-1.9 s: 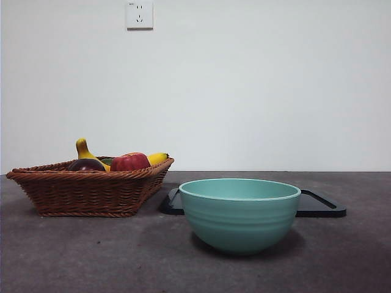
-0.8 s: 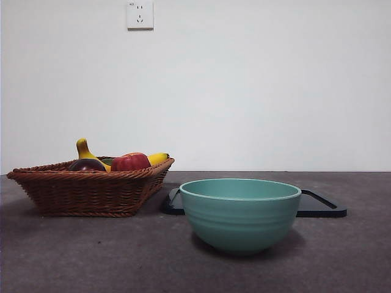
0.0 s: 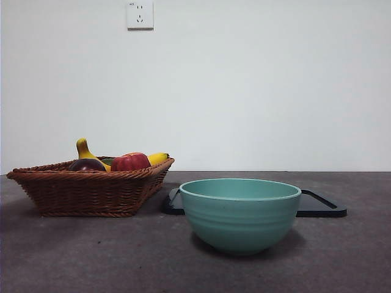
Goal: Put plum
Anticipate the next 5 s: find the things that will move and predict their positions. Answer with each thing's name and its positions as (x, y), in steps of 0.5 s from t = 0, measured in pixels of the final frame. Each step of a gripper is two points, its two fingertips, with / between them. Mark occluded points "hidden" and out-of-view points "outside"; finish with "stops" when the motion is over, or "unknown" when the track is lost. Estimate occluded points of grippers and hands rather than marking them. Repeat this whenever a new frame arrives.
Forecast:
dark red plum: (87, 178) (87, 178) (87, 178) (86, 178) (112, 122) (197, 113) (232, 185) (236, 204) (239, 205) stops
left gripper: outside (1, 42)/(35, 19) (51, 123)/(92, 111) (69, 166)/(102, 159) (102, 128)/(134, 126) (185, 119)/(223, 116) (221, 193)/(262, 197) (226, 206)/(266, 209) (213, 123)/(253, 113) (120, 52)/(154, 26) (59, 79)/(86, 29)

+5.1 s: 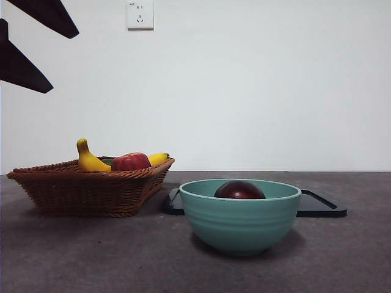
dark red plum: (239, 206) (239, 206) (240, 205) (242, 202) (246, 142) (239, 175) (239, 179) stops
teal bowl: (240, 215) (240, 215) (241, 215) (243, 213) (246, 149) (239, 181) (239, 184) stops
left gripper: (50, 90)/(75, 35) (53, 88)/(79, 34) (53, 88)/(79, 33) (54, 87)/(79, 33) (54, 87)/(80, 32) (54, 87)/(80, 32) (53, 88)/(78, 33) (53, 88)/(78, 34) (53, 88)/(78, 34) (59, 84)/(85, 29) (71, 76)/(98, 20)
right gripper: outside outside (277, 149)/(310, 164) (273, 195)/(284, 197) (274, 141)/(280, 143) (266, 172)/(272, 174) (261, 174)/(278, 179) (289, 67)/(309, 75) outside (358, 12)/(377, 34) (366, 31)/(385, 52)

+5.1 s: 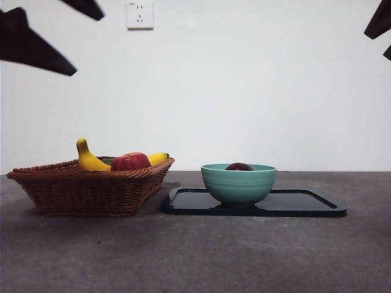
dark red plum: (239, 179) (239, 179) (239, 179) (239, 179) (238, 176) (226, 130) (157, 45) (101, 92) (90, 161) (91, 178) (92, 178)
left gripper: (74, 73)/(101, 18) (164, 55)/(202, 24) (212, 126)/(250, 113) (220, 164)/(257, 159) (224, 177)/(258, 176) (212, 131)/(243, 128) (142, 47)/(176, 42) (88, 93)/(122, 90) (79, 164)/(109, 160) (69, 131)/(99, 112) (50, 55)/(84, 15)

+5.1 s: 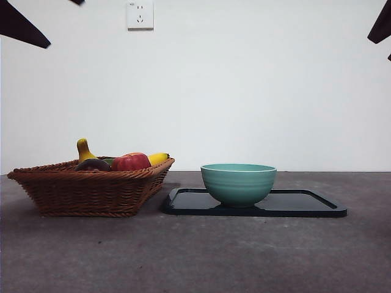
teal bowl: (238, 184) (238, 184) (238, 184) (238, 184) (240, 165) (243, 139) (264, 91) (262, 185) (251, 212) (249, 216) (249, 216)
left gripper: (48, 46)/(82, 3) (31, 54)/(62, 4) (31, 54)/(62, 4) (31, 54)/(62, 4) (28, 56)/(60, 5) (25, 58)/(57, 6) stops
right gripper: (371, 40)/(390, 60) (371, 40)/(390, 60) (320, 48)/(343, 65) (270, 111)/(292, 119) (265, 130)/(279, 134) (270, 133)/(276, 135) (294, 85)/(302, 88) (291, 171)/(300, 174) (280, 191)/(294, 193) (284, 126)/(310, 135) (333, 27)/(356, 50)

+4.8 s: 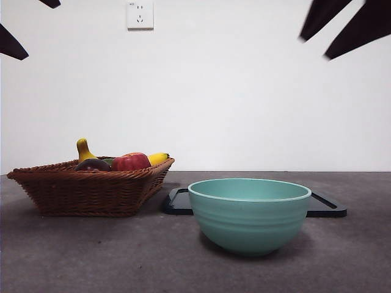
left gripper: (25, 58)/(57, 6) (25, 58)/(57, 7) (36, 40)/(44, 28) (37, 37)/(43, 31) outside outside outside outside outside outside outside
right gripper: (302, 39)/(327, 57) (370, 12)/(390, 41) (379, 22)/(385, 30) (379, 24)/(384, 29) stops

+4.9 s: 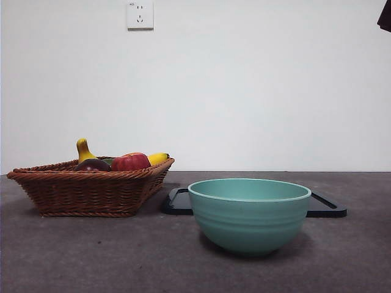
right gripper: (379, 24)/(383, 29) (379, 11)/(383, 16) outside outside outside outside outside outside outside outside outside

